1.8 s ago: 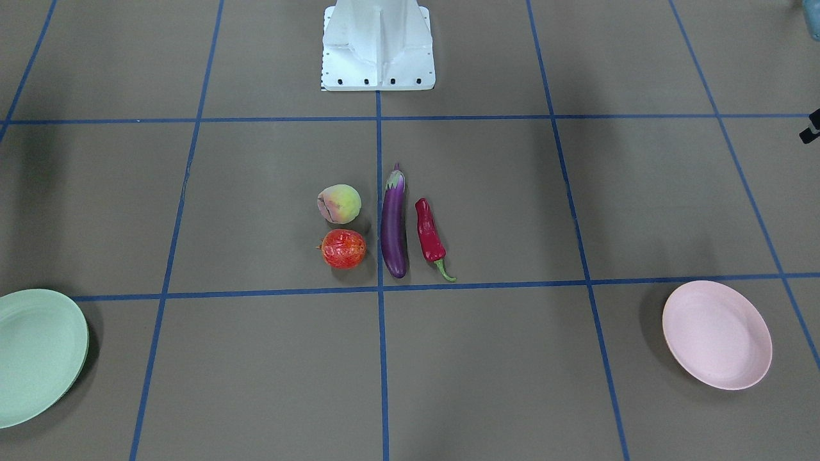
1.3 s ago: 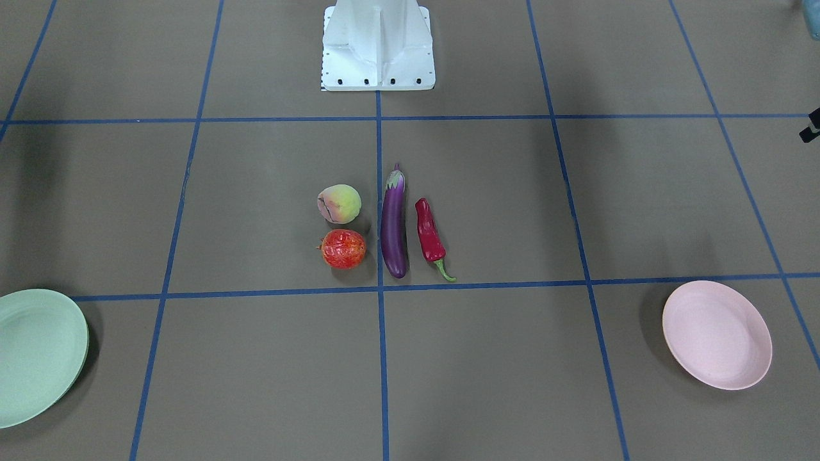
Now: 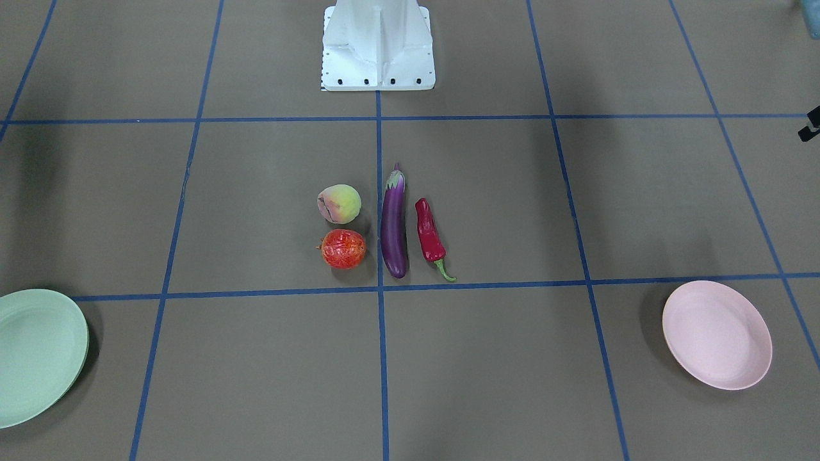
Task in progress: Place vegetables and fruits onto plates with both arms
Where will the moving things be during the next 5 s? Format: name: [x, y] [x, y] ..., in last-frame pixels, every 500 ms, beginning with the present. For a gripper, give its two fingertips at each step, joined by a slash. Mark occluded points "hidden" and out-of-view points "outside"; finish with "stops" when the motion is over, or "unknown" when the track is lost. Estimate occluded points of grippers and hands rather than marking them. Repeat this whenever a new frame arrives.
robot's left gripper: outside/[802, 139] outside/[802, 139] outside/[800, 137] outside/[782, 137] [797, 147]/[756, 142] [781, 148]/[740, 145] stops
robot's right gripper: outside outside outside [50, 201]/[2, 212] [182, 208]/[138, 208] [296, 197]/[255, 191] [326, 204]/[293, 191] [339, 206]/[308, 191] [342, 205]/[312, 190] [349, 208]/[320, 191] [348, 211]/[319, 194]

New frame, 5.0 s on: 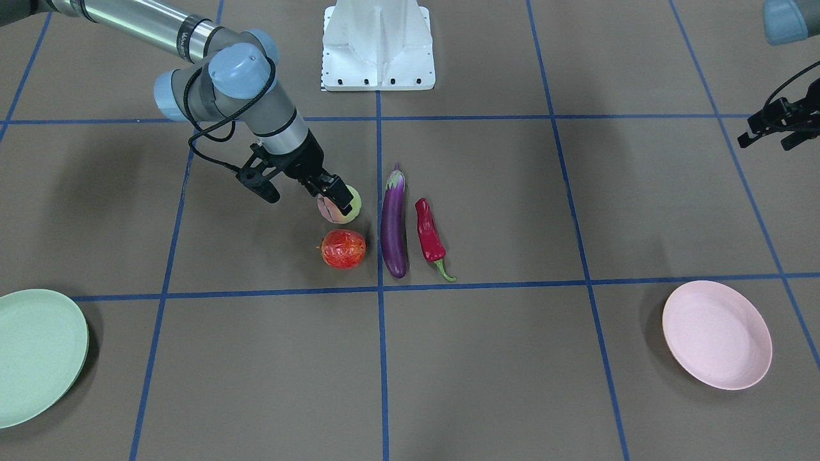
yellow-pink peach: [340, 204] [327, 212] [314, 220] [234, 254] [93, 317] [47, 322] [3, 325] [3, 322] [4, 318] stops
red chili pepper: [430, 237] [430, 237] [430, 237] [430, 237] [430, 237] [430, 237] [430, 237] [446, 240] [462, 243] [511, 254] [645, 288]
robot's left gripper: [781, 148]/[741, 145] [781, 148]/[741, 145] [736, 157]/[696, 156] [607, 174]/[565, 176] [501, 191]/[458, 196] [466, 209]/[423, 215] [456, 217]/[414, 224] [442, 223]/[404, 229] [426, 229]/[413, 231] [504, 231]/[490, 233] [649, 269]/[636, 274]
robot's right gripper: [348, 211]/[319, 194] [352, 213]/[326, 198] [341, 220]/[316, 204] [242, 264]/[214, 247] [100, 327]/[67, 312] [13, 343]/outside outside [5, 324]/outside [25, 309]/outside [143, 278]/[105, 267] [267, 244]/[232, 230]

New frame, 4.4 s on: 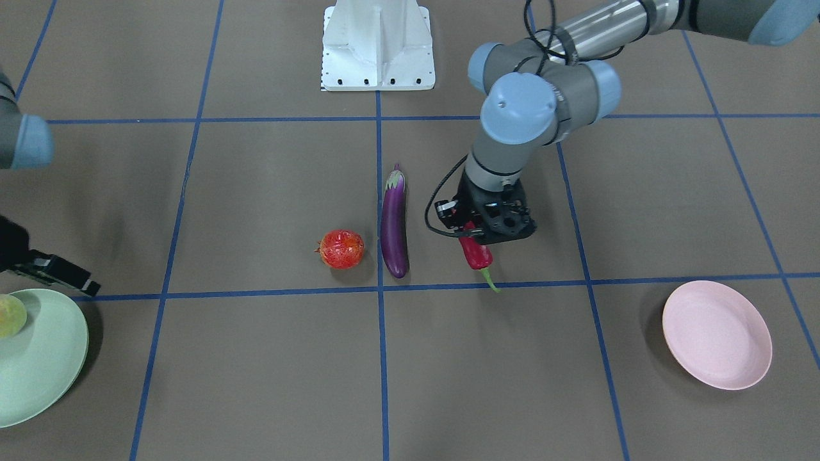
red pomegranate: [341, 250] [341, 250] [341, 250] [341, 250] [341, 250] [341, 250] [341, 250] [341, 250] [338, 252] [327, 259] [316, 266]
red chili pepper: [474, 245] [608, 279] [719, 313] [736, 332] [730, 345] [725, 353] stops
robot's left gripper: [471, 231]/[458, 233] [611, 254]/[598, 258] [716, 305]/[704, 311] [760, 326]/[747, 333] [777, 328]/[744, 347] [782, 326]/[740, 350] [780, 326]/[739, 349] [779, 326]/[737, 349] [777, 327]/[735, 350] [737, 325]/[698, 350] [623, 292]/[585, 313]
robot's right gripper: [99, 290]/[59, 280] [241, 251]/[206, 237] [296, 234]/[262, 220] [332, 229]/[297, 216] [349, 240]/[317, 221] [352, 241]/[319, 220] [357, 243]/[324, 222] [359, 246]/[326, 225] [361, 249]/[327, 228] [358, 253]/[331, 235] [336, 268]/[310, 249]

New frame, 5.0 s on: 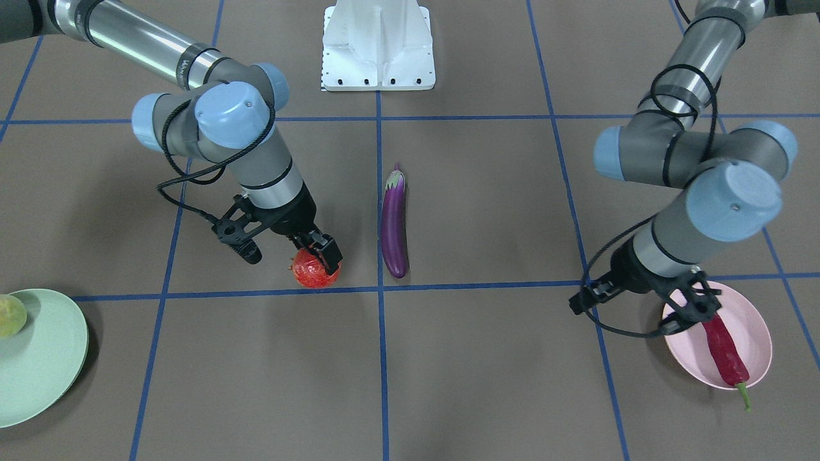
red pomegranate: [315, 266] [198, 309] [81, 352] [2, 381] stops
purple eggplant: [395, 224] [395, 224] [395, 224] [395, 224] [395, 224] [404, 229] [434, 243] [465, 258] [550, 281] [637, 303] [700, 320]
robot's left gripper: [614, 288]/[575, 309] [496, 240]/[454, 253] [437, 218]/[393, 225] [416, 215]/[373, 220] [413, 220]/[369, 221] [408, 217]/[374, 216] [398, 217]/[380, 216] [458, 244]/[439, 245] [607, 285]/[590, 292] [688, 303]/[671, 310] [701, 302]/[677, 310]
robot's right gripper: [331, 271]/[305, 251] [209, 324]/[179, 304] [48, 379]/[11, 359] [6, 386]/outside [6, 383]/outside [17, 374]/outside [22, 354]/outside [26, 286]/outside [35, 232]/outside [40, 224]/outside [43, 222]/outside

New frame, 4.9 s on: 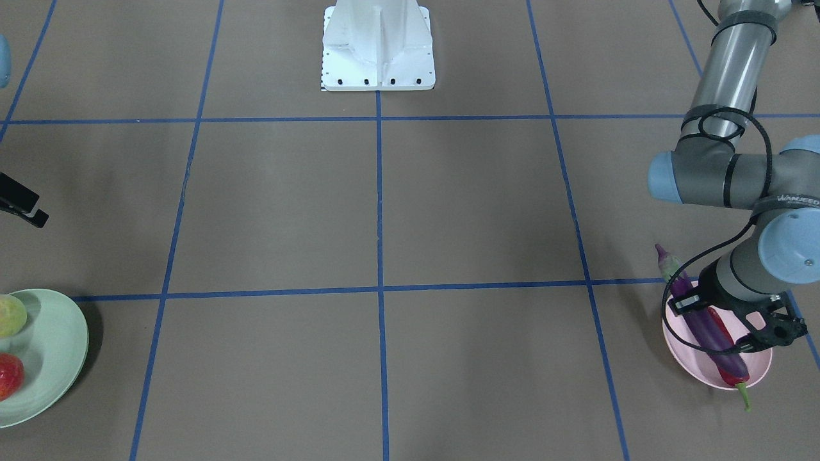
robot's left gripper: [698, 303]/[678, 310] [719, 297]/[673, 314] [782, 250]/[735, 256] outside outside outside outside outside outside stops
robot's right gripper: [43, 222]/outside [44, 221]/outside [23, 222]/outside outside outside outside outside outside stops

